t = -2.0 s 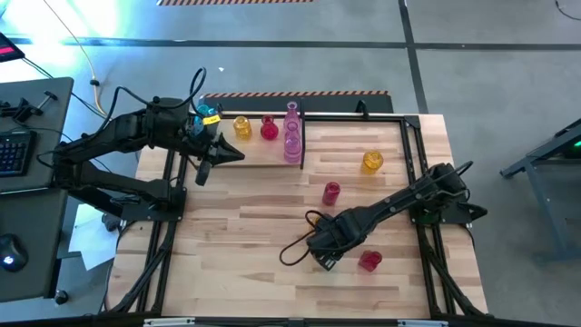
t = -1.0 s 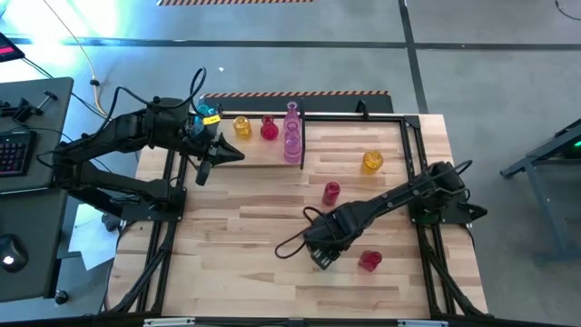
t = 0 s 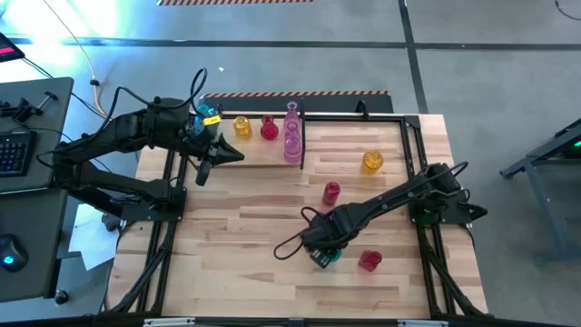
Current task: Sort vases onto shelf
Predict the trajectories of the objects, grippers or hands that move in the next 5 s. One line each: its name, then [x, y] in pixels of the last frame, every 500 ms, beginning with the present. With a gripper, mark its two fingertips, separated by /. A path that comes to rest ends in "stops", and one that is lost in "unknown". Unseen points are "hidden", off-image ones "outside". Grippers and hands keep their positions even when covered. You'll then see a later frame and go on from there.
teal glass vase: [333, 250] [334, 251] [336, 254] [288, 220] [254, 163] [247, 164] [251, 162] [260, 153] [265, 155] stops
robot's left gripper: [244, 158]/[244, 158] [243, 159]/[243, 159] [241, 155]/[241, 155] [232, 145]/[232, 145] [224, 145]/[224, 145] [226, 153]/[226, 153] [226, 153]/[226, 153] [226, 154]/[226, 154] [234, 167]/[234, 167] [239, 161]/[239, 161] [236, 167]/[236, 167]
robot's right gripper: [330, 250]/[336, 244] [332, 252]/[337, 247] [336, 252]/[336, 252] [296, 215]/[296, 215] [265, 158]/[265, 158] [257, 164]/[257, 164] [258, 158]/[258, 158] [268, 147]/[268, 147] [273, 150]/[273, 150] stops

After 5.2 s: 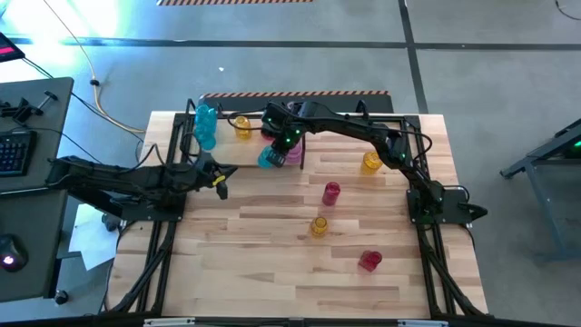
robot's left gripper: [238, 167]/[238, 167] [250, 166]/[250, 166] [260, 165]/[260, 165] [263, 162]/[263, 162] [263, 162]/[263, 162] [264, 162]/[264, 162] [265, 163]/[265, 163] [265, 164]/[265, 164] [264, 160]/[264, 160] [263, 158]/[263, 158] [256, 154]/[256, 154]
robot's right gripper: [274, 152]/[275, 151] [274, 152]/[274, 152] [273, 151]/[273, 150] [272, 149]/[272, 149] [271, 151]/[271, 150] [268, 148]/[269, 147] [261, 147]/[263, 145] [261, 147]/[262, 145] [261, 147]/[262, 145] [258, 141]/[259, 139] [275, 107]/[277, 105]

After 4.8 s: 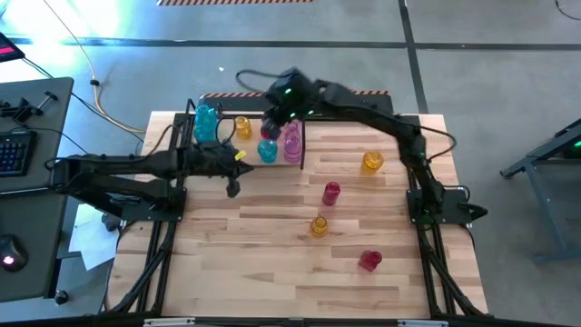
teal glass vase: [268, 151] [268, 151] [268, 151] [268, 151] [268, 151] [265, 150] [259, 148] [244, 149] [228, 151] [215, 153] [209, 153]
robot's left gripper: [254, 168]/[254, 168] [258, 141]/[258, 143] [262, 144]/[261, 156] [266, 146]/[265, 157] [267, 145]/[266, 156] [265, 145]/[264, 156] [257, 147]/[258, 154] [244, 148]/[244, 150] [226, 149]/[226, 151] [211, 152]/[212, 155] [205, 151]/[206, 153]
robot's right gripper: [263, 117]/[265, 114] [297, 116]/[299, 113] [303, 123]/[305, 120] [304, 121]/[306, 118] [304, 121]/[306, 118] [303, 121]/[306, 118] [303, 121]/[305, 118] [303, 121]/[305, 118] [303, 121]/[305, 118] [303, 121]/[305, 118] [298, 121]/[300, 118]

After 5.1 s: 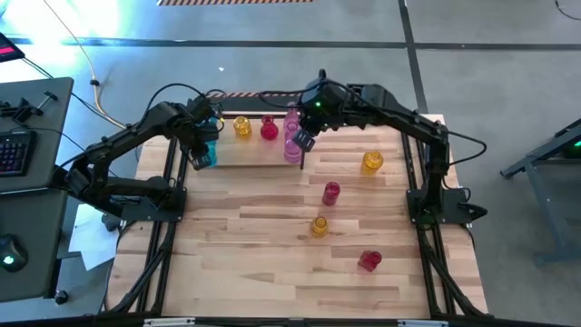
robot's left gripper: [205, 151]/[206, 153] [202, 150]/[203, 152] [200, 150]/[201, 152] [200, 149]/[202, 155] [199, 148]/[202, 155] [197, 146]/[201, 153] [212, 117]/[215, 125] [256, 125]/[256, 135] [301, 162]/[301, 172] [325, 188]/[325, 198] [321, 204]/[320, 214]
robot's right gripper: [298, 123]/[300, 120] [297, 125]/[299, 122] [297, 125]/[299, 122] [297, 125]/[299, 122] [297, 124]/[299, 121] [296, 124]/[298, 121] [295, 123]/[297, 120] [298, 117]/[301, 114] [337, 103]/[340, 100] [352, 97]/[355, 94] [368, 122]/[370, 119]

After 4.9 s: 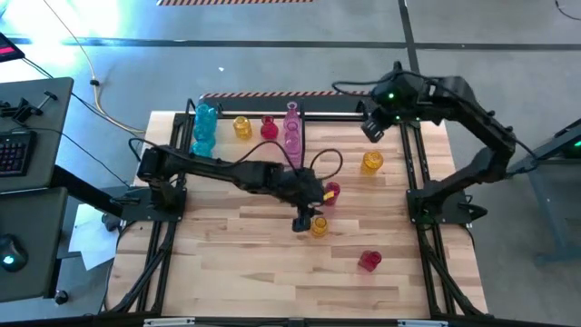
yellow glass vase: [319, 227] [319, 227] [319, 227] [319, 227] [319, 227] [319, 227] [319, 227] [306, 216] [290, 202] [272, 183] [255, 163]
robot's left gripper: [324, 203]/[323, 213] [324, 197]/[326, 207] [319, 215]/[320, 224] [321, 208]/[322, 217] [317, 214]/[318, 223] [321, 219]/[322, 228] [322, 221]/[322, 223] [311, 216]/[311, 216] [293, 188]/[293, 189] [247, 156]/[247, 157] [243, 141]/[244, 142]
robot's right gripper: [370, 116]/[373, 113] [372, 128]/[373, 125] [376, 119]/[379, 116] [376, 120]/[378, 117] [376, 120]/[378, 117] [377, 120]/[379, 117] [383, 119]/[385, 116] [386, 122]/[388, 119] stops

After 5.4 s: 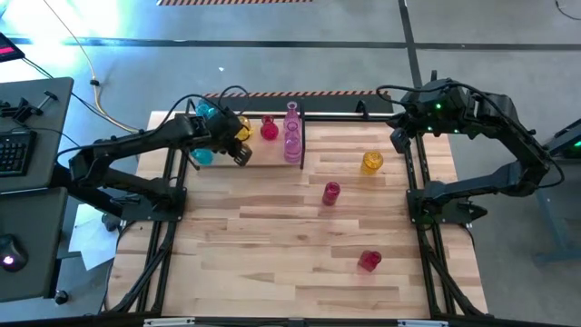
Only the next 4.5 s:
robot's left gripper: [241, 145]/[242, 145] [242, 140]/[243, 141] [242, 140]/[243, 140] [242, 140]/[244, 141] [239, 137]/[243, 140] [236, 136]/[240, 139] [235, 133]/[239, 135] [237, 130]/[241, 132] [243, 145]/[245, 147] [248, 162]/[248, 162]

